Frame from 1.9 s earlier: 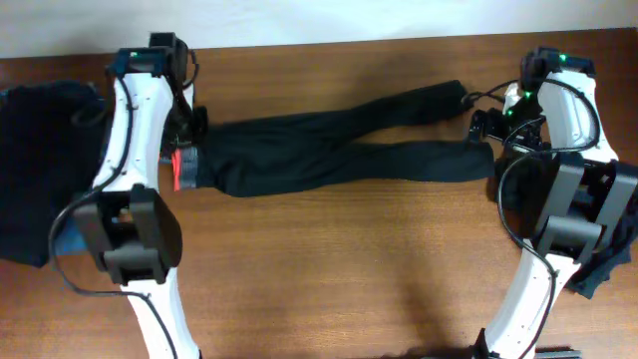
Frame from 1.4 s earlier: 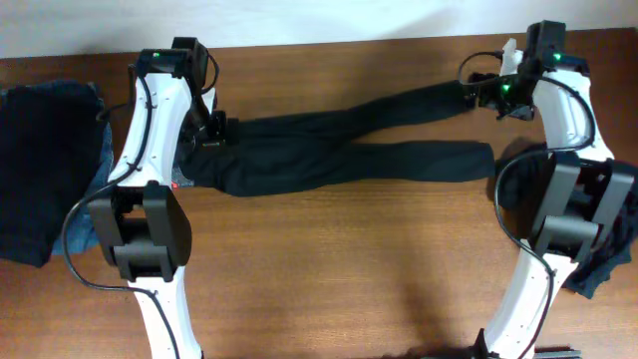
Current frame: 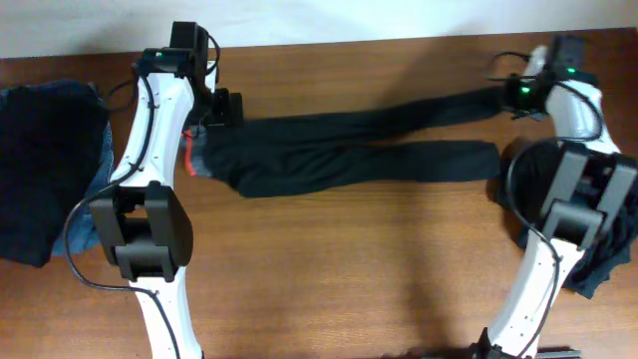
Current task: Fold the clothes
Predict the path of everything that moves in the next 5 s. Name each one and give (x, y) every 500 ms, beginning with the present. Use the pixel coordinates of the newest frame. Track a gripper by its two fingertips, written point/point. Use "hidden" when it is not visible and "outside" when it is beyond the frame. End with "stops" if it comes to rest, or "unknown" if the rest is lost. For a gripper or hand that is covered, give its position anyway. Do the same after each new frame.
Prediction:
black leggings with red waistband: (329, 148) (339, 143) (339, 143) (339, 143) (335, 141) (320, 134) stops
robot's left gripper: (189, 126)/(236, 123) (194, 87)/(228, 87) (210, 112)/(231, 112) (208, 107)/(232, 108) (218, 114)/(229, 114) (211, 41)/(212, 41) (184, 47)/(230, 49) (159, 117)/(208, 110) (183, 139)/(224, 132) (191, 125)/(222, 124) (195, 132)/(220, 133)
robot's right gripper: (504, 102)/(504, 102) (494, 92)/(526, 112) (472, 98)/(505, 117) (464, 103)/(499, 118) stops

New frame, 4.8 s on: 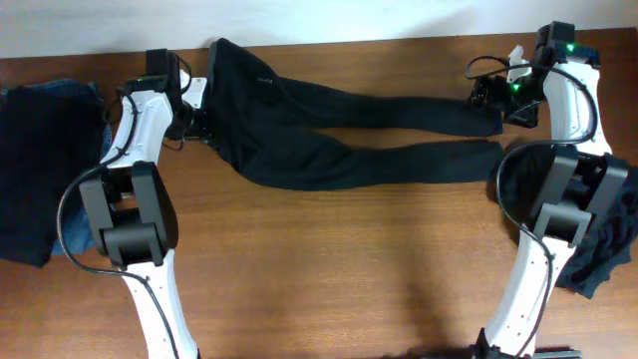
black leggings with red waistband: (318, 133) (318, 133) (315, 137) (311, 143) (306, 150) (306, 150) (306, 150) (305, 149) (304, 149) (301, 130) (299, 123)
robot's left gripper: (195, 132)/(220, 132) (195, 133)/(220, 135) (208, 142)/(208, 143) (186, 190)/(188, 190) (148, 179)/(196, 173) (153, 106)/(198, 99) (169, 85)/(211, 83) (179, 86)/(215, 86) (200, 89)/(201, 89) (189, 61)/(189, 61) (156, 53)/(200, 52)
robot's right gripper: (465, 107)/(502, 119) (465, 107)/(502, 119) (465, 107)/(502, 119) (466, 106)/(502, 119) (466, 105)/(502, 118) (465, 102)/(501, 115) (465, 99)/(501, 107) (466, 101)/(494, 106) (480, 99)/(481, 99) (494, 81)/(494, 81) (487, 60)/(525, 61)

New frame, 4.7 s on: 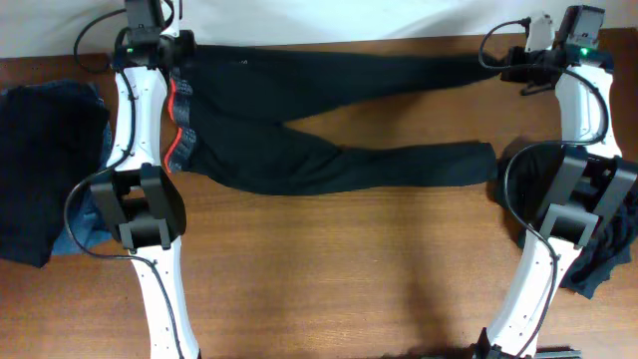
robot's left gripper: (180, 44)/(181, 44) (159, 70)/(203, 69) (161, 117)/(206, 114) (161, 94)/(211, 88) (138, 111)/(200, 107) (157, 152)/(202, 140) (165, 150)/(207, 143) (153, 157)/(197, 154) (168, 164)/(199, 162) (180, 177)/(192, 176) (174, 181)/(181, 179)
robot's right gripper: (501, 64)/(501, 64) (482, 70)/(518, 75) (468, 111)/(500, 125) (477, 122)/(521, 136) (498, 128)/(555, 142) (468, 147)/(512, 155) (479, 160)/(515, 169) (482, 170)/(517, 181) (478, 169)/(512, 180) (487, 169)/(500, 174) (484, 169)/(498, 173)

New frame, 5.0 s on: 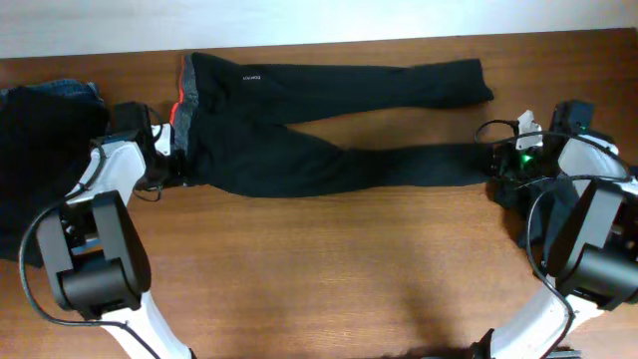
black leggings with red waistband: (297, 126) (296, 127) (292, 136) (288, 144) stops
robot's left gripper: (174, 181)/(180, 179) (173, 180)/(179, 179) (161, 194)/(161, 194) (162, 212)/(163, 212) (140, 221)/(183, 206) (171, 168)/(214, 159) (201, 169)/(242, 167) (200, 170)/(241, 167) (199, 169)/(240, 167) (198, 172)/(240, 170) (184, 125)/(229, 124)
robot's right gripper: (484, 169)/(498, 173) (490, 168)/(492, 168) (502, 184)/(503, 184) (500, 193)/(500, 193) (506, 168)/(522, 180) (453, 135)/(478, 143) (436, 171)/(436, 171) (433, 175)/(433, 175) (470, 173)/(470, 173) (483, 155)/(486, 157) (445, 105)/(480, 113)

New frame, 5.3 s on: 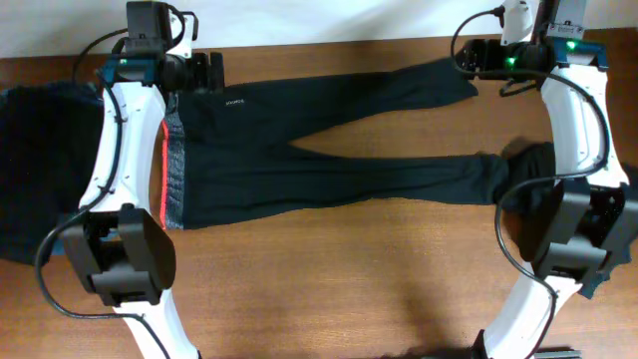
black leggings with red waistband: (290, 147) (290, 147) (290, 147) (290, 147) (293, 150) (309, 151) stops
robot's left gripper: (172, 73)/(220, 73) (170, 82)/(211, 80) (173, 97)/(212, 94) (177, 112)/(216, 109) (178, 119)/(217, 115) (178, 121)/(217, 117) (175, 115)/(217, 111) (170, 130)/(218, 127) (243, 100)/(277, 139) (241, 151)/(287, 152) (234, 180)/(256, 151)
robot's right gripper: (456, 60)/(494, 61) (446, 54)/(482, 53) (448, 80)/(452, 81) (443, 92)/(443, 92) (451, 109)/(452, 109) (481, 120)/(485, 121) (481, 99)/(509, 110) (454, 97)/(492, 106) (432, 177)/(471, 154) (425, 172)/(473, 183) (446, 190)/(468, 231)

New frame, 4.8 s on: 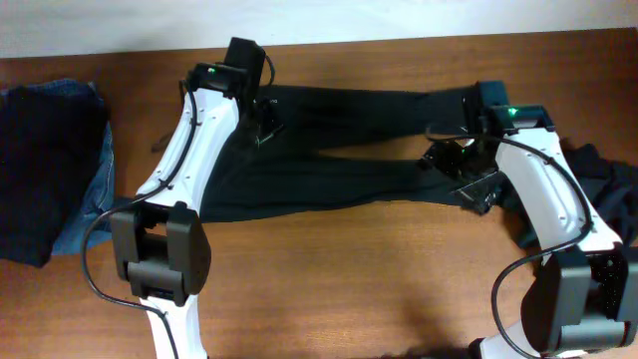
black leggings with red waistband: (313, 151) (313, 151) (313, 151) (313, 151) (313, 152) (313, 152) (311, 156) (304, 159) (301, 164) (312, 156) (317, 150)
robot's left gripper: (253, 151)/(282, 134) (233, 213)/(241, 182) (226, 213)/(230, 184) (219, 229)/(226, 203) (215, 237)/(225, 210) (218, 229)/(232, 208) (228, 220)/(228, 220) (207, 216)/(207, 216) (196, 225)/(196, 225) (190, 189)/(190, 189) (196, 148)/(196, 148)
robot's right gripper: (422, 175)/(461, 204) (462, 197)/(470, 240) (466, 179)/(471, 220) (459, 181)/(470, 213) (461, 199)/(462, 201) (461, 200)/(462, 201) (458, 201)/(458, 201) (465, 201)/(466, 201) (475, 214)/(475, 214) (477, 159)/(477, 159) (473, 133)/(473, 133)

